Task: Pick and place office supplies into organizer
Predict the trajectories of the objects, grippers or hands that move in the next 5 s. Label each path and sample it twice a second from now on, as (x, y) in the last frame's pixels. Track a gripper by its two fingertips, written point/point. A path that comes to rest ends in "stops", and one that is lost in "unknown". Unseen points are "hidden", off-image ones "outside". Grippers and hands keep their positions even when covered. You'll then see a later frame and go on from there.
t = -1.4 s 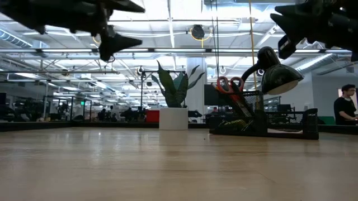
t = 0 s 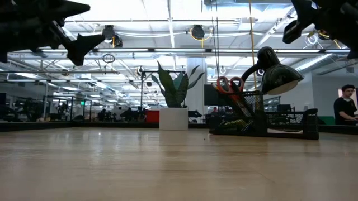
robot's left gripper: (106, 36)/(88, 8) (103, 34)/(86, 9) (95, 27)/(78, 2) (90, 38)/(66, 13) (89, 48)/(66, 25) (95, 52)/(81, 32) (96, 67)/(88, 49) stops
robot's right gripper: outside/(285, 4) outside outside outside (320, 8)/(313, 14) (291, 39)/(287, 43) (287, 54)/(283, 58) stops

